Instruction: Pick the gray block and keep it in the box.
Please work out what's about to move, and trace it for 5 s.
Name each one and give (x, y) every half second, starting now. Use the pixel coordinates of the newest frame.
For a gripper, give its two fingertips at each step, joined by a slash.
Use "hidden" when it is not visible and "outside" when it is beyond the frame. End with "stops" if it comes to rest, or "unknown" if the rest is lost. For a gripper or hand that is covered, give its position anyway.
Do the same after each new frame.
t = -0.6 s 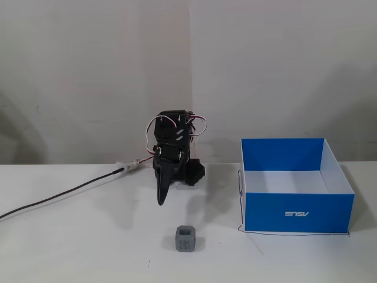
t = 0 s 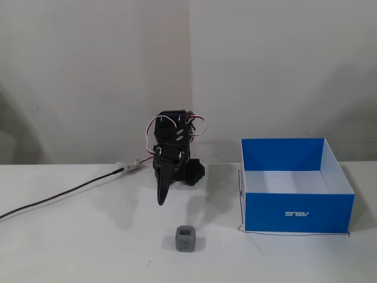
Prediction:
gray block: (186, 239) (186, 239) (186, 239) (186, 239) (186, 239) (186, 239) (186, 239) (183, 236) (198, 208) (233, 189) (274, 187)
gripper: (162, 205)/(162, 205) (162, 205)/(162, 205) (163, 183)/(163, 183) (166, 184)/(166, 184) (194, 210)/(194, 210) (190, 229)/(195, 238) (187, 232)/(191, 244) (183, 238)/(184, 245) (181, 215)/(183, 219) (247, 167)/(257, 163) (283, 155)/(295, 149)

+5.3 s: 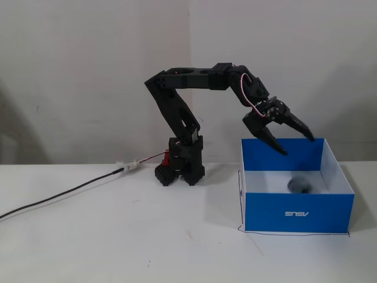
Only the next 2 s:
gray block: (299, 186) (302, 195) (303, 198) stops
gripper: (288, 155)/(310, 145) (273, 162)/(273, 162) (203, 181)/(203, 181) (162, 189)/(162, 189) (165, 199)/(165, 199)

